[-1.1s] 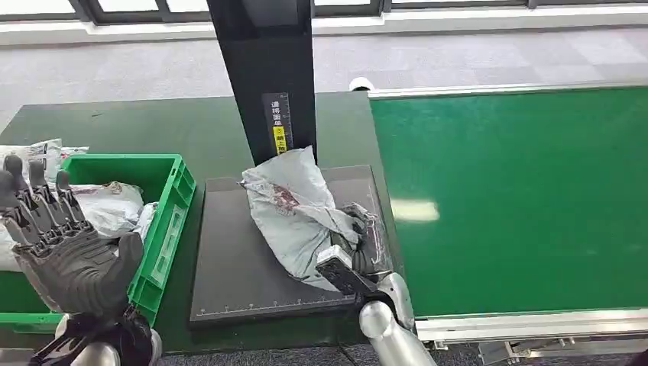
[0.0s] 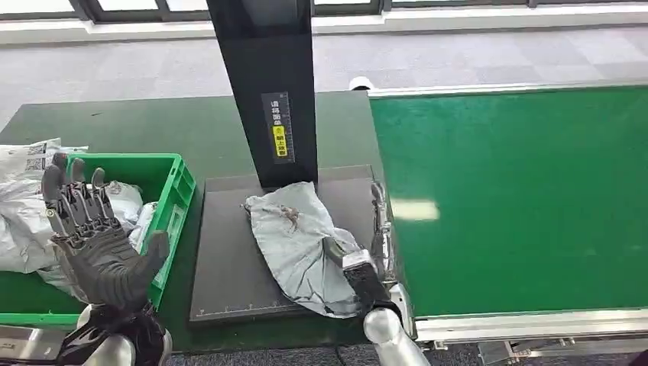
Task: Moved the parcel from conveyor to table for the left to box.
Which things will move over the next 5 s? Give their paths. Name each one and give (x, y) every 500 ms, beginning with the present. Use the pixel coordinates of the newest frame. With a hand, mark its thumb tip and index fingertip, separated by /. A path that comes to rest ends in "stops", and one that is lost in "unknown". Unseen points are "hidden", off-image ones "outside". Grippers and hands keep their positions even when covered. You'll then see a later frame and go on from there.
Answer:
grey plastic parcel bag: (302, 251) (308, 263) (308, 263) (308, 263) (309, 264) (316, 272) (269, 260) (202, 239) (139, 221) (106, 219) (93, 220)
left robot hand: (160, 235)/(52, 169) (172, 233)/(69, 166) (241, 248)/(179, 181) (298, 267)/(269, 201) (310, 284)/(290, 224) (311, 276)/(300, 243) (260, 260)/(253, 238) (191, 245)/(187, 225) (123, 232)/(121, 214) (83, 231)/(78, 215) (79, 226)/(72, 213)
right robot hand: (328, 241)/(377, 185) (365, 234)/(446, 165) (377, 229)/(473, 161) (380, 223)/(485, 154) (369, 218)/(471, 148) (362, 216)/(459, 146) (361, 218)/(456, 149) (361, 223)/(455, 153) stops

